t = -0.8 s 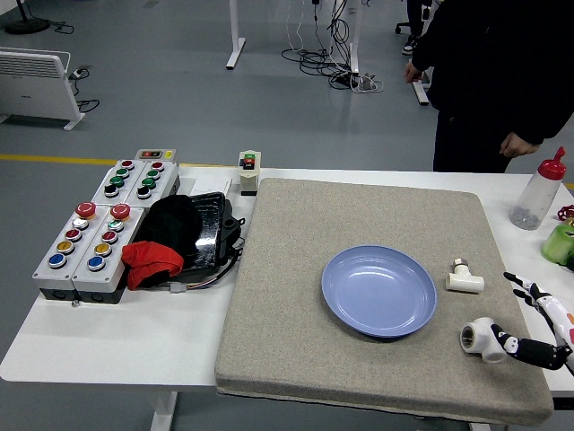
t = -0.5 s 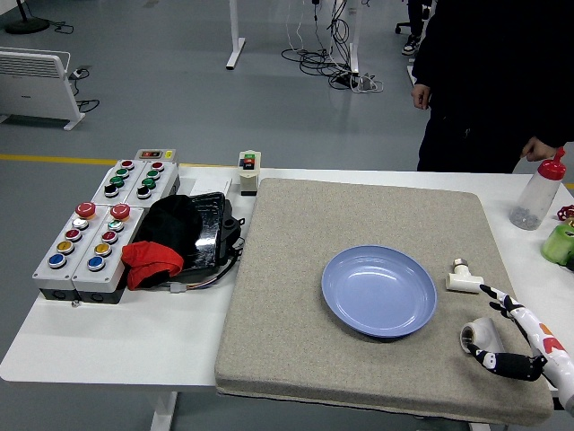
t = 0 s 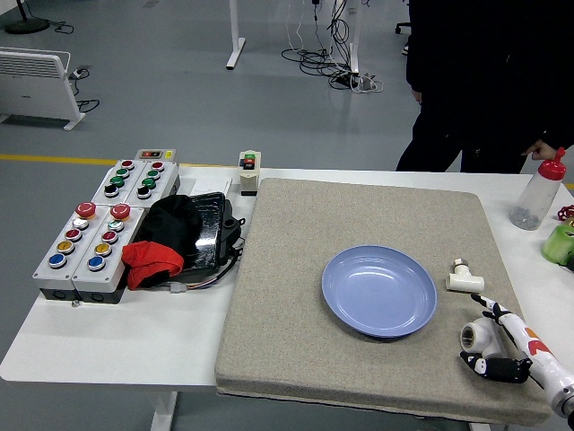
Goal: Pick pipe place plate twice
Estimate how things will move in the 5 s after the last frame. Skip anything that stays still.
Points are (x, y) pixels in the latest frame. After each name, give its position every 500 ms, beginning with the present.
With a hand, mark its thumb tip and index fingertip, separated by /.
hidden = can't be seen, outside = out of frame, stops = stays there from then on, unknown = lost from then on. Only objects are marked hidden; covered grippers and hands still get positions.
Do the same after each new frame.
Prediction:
large white pipe tee fitting: (483, 339) (483, 337) (466, 310) (399, 291) (359, 289) (357, 295) stops
small white pipe valve with metal cap: (464, 278) (464, 278) (464, 278) (464, 278) (464, 278) (464, 278) (464, 278) (464, 278) (464, 278) (468, 276) (431, 257)
five-fingered robot hand: (461, 354)/(472, 295) (470, 350)/(472, 307) (455, 324)/(454, 288) (389, 307)/(385, 273) (350, 305)/(342, 265) (341, 301)/(342, 242) (419, 273)/(428, 221) (446, 288)/(454, 242) (449, 291)/(452, 252) (457, 286)/(454, 260) (425, 270)/(416, 248)

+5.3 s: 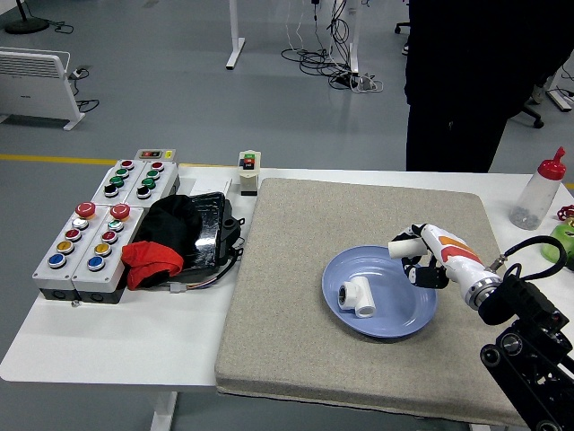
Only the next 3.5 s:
large white pipe tee fitting: (357, 295) (355, 295) (355, 295) (355, 295) (355, 295) (357, 294) (371, 285) (400, 262)
small white pipe valve with metal cap: (408, 245) (387, 284) (398, 289) (398, 289) (398, 289) (398, 289) (403, 283) (432, 265)
five-fingered robot hand: (405, 260)/(393, 241) (387, 283)/(378, 237) (422, 218)/(447, 157) outside outside outside outside outside
human hand on the left: outside outside outside (410, 110)/(404, 113) (420, 146)/(410, 143) (419, 254)/(399, 269) (409, 278)/(395, 303) (429, 269)/(419, 282)

